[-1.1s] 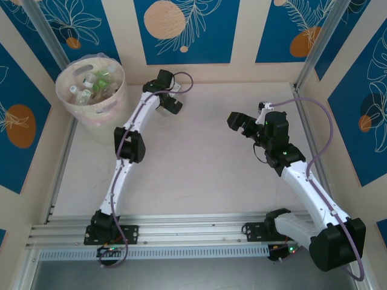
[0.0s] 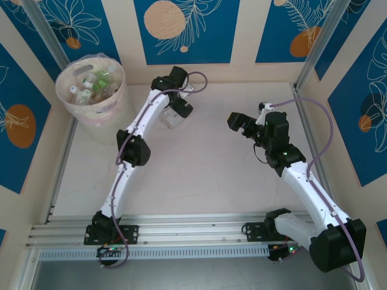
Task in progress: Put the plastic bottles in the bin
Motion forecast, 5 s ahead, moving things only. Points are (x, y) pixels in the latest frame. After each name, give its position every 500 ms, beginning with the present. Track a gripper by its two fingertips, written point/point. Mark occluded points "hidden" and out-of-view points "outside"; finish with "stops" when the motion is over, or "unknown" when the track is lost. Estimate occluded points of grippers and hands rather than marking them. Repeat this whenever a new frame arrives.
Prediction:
clear plastic bottle with white label: (177, 114) (176, 112) (175, 109) (176, 109) (178, 112) (180, 115) (181, 115) (182, 110) (174, 85) (120, 66) (80, 83)
robot's left gripper: (170, 99)/(185, 112) (167, 105)/(181, 116) (167, 104)/(182, 115) (171, 105)/(183, 115) (175, 107)/(184, 113) (171, 105)/(186, 116) (172, 109)/(185, 122) (175, 112)/(185, 122) (167, 80)/(181, 92) (108, 71)/(129, 75) (62, 81)/(83, 76)

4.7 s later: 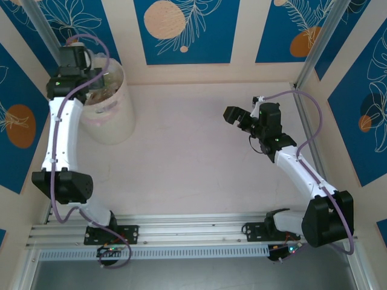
clear plastic bottle with white label: (88, 74) (76, 90) stops
robot's left gripper: (75, 78)/(97, 76) (63, 85)/(89, 78) (65, 70)/(91, 63) (79, 76)/(102, 69) (73, 77)/(94, 68) (71, 85)/(91, 74) (72, 92)/(90, 79) (71, 92)/(90, 79) (78, 81)/(97, 71) (140, 100)/(155, 109) (130, 128)/(151, 134)
robot's right gripper: (227, 110)/(243, 117) (228, 112)/(244, 118) (228, 113)/(244, 120) (229, 113)/(245, 120) (229, 114)/(245, 121) (230, 114)/(246, 122) (230, 115)/(246, 123) (231, 116)/(247, 124) (231, 116)/(247, 123) (237, 114)/(254, 120) (258, 130)/(278, 138)

